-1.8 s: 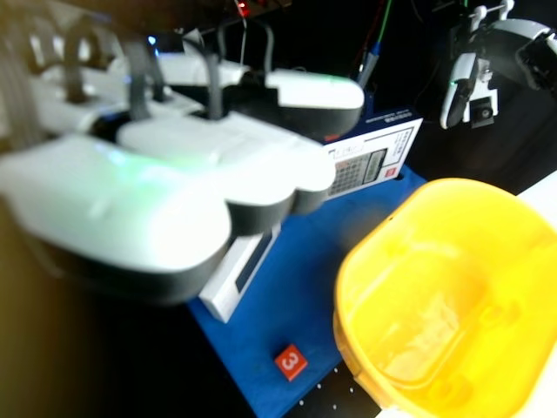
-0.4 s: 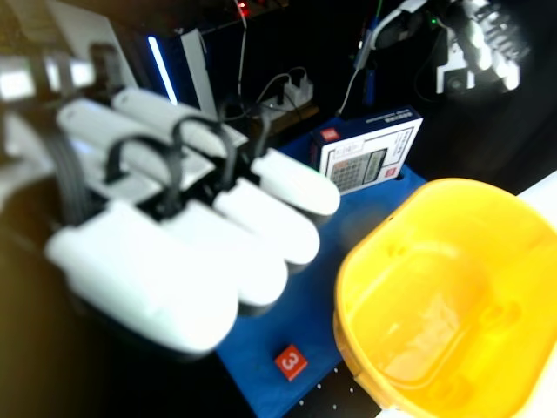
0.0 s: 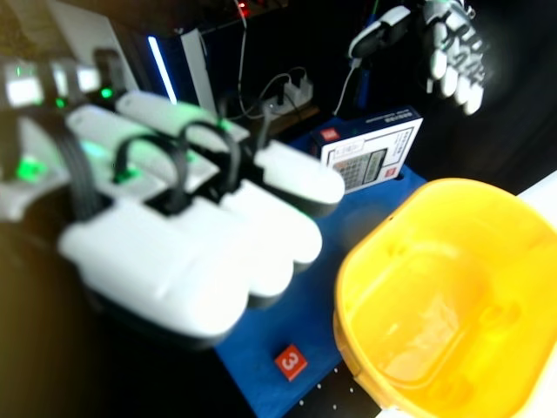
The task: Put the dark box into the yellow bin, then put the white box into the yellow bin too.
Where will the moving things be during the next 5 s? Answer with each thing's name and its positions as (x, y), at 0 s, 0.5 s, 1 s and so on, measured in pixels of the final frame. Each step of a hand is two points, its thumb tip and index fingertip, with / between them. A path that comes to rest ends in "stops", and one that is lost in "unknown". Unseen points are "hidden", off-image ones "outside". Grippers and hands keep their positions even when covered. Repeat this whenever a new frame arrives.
dark calculator box: (366, 154) (366, 154) (366, 154) (367, 155) (365, 149) (367, 119) (392, 116) (423, 122) (454, 127) (473, 125) (455, 280)
left robot hand: (152, 187)/(340, 192) (156, 187)/(347, 188) (157, 200)/(342, 206) (159, 199)/(345, 203) (158, 200)/(343, 205) (157, 204)/(343, 212) (174, 202)/(356, 217) (196, 199)/(373, 220) (218, 196)/(389, 224) (226, 200)/(388, 228) (219, 188)/(372, 203)
right robot hand: (352, 57)/(437, 77) (345, 80)/(412, 114) (336, 108)/(384, 153) (361, 122)/(370, 160) (366, 117)/(369, 153) (379, 82)/(377, 114) (409, 77)/(413, 106) (442, 80)/(456, 107) (474, 83)/(499, 109) (492, 78)/(536, 96) (464, 97)/(554, 107)

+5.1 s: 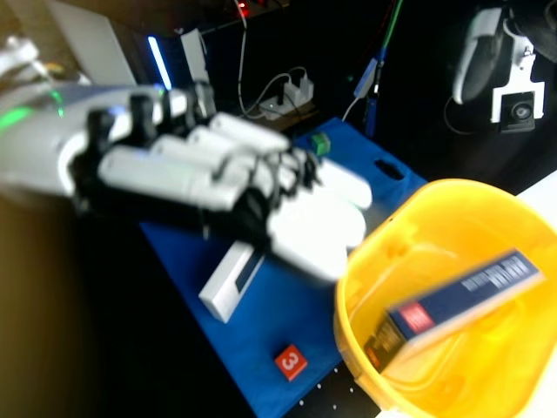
dark calculator box: (451, 311) (418, 302) (423, 313) stops
white box with screen picture: (243, 255) (243, 255) (243, 255) (243, 255) (243, 255) (240, 255) (238, 255) (237, 257) (245, 259) (252, 251) (267, 246)
left robot hand: (218, 185)/(369, 199) (209, 179)/(348, 169) (205, 200)/(317, 198) (213, 218)/(310, 215) (222, 235)/(307, 244) (220, 238)/(284, 244) (218, 241)/(260, 245) (218, 243)/(256, 248) (224, 241)/(265, 249) (225, 232)/(273, 239) (226, 224)/(296, 227)
right robot hand: (459, 101)/(555, 109) (460, 117)/(555, 126) (460, 122)/(555, 135) (453, 125)/(555, 137) (449, 123)/(555, 138) (445, 124)/(554, 139) (441, 125)/(551, 141) (433, 124)/(550, 144) (434, 127)/(546, 149) (432, 137)/(542, 164) (431, 138)/(540, 168)

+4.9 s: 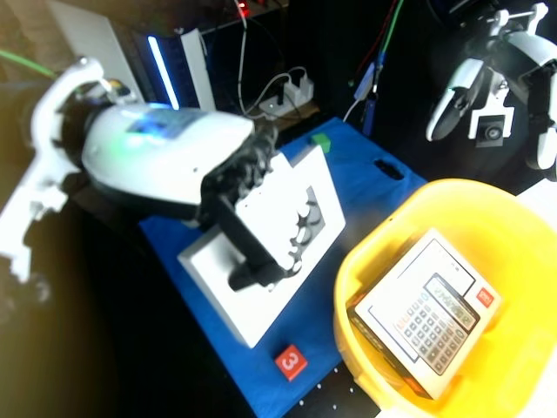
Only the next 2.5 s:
white box with screen picture: (265, 245) (278, 250) (332, 255) (387, 275) (434, 307) (431, 307)
left robot hand: (229, 223)/(291, 228) (213, 228)/(315, 225) (259, 223)/(374, 227) (307, 216)/(458, 207) (336, 210)/(551, 163) (287, 212)/(521, 149)
right robot hand: (431, 138)/(540, 167) (431, 138)/(540, 169) (422, 131)/(534, 161) (417, 126)/(531, 156) (421, 121)/(534, 150) (431, 102)/(547, 124)

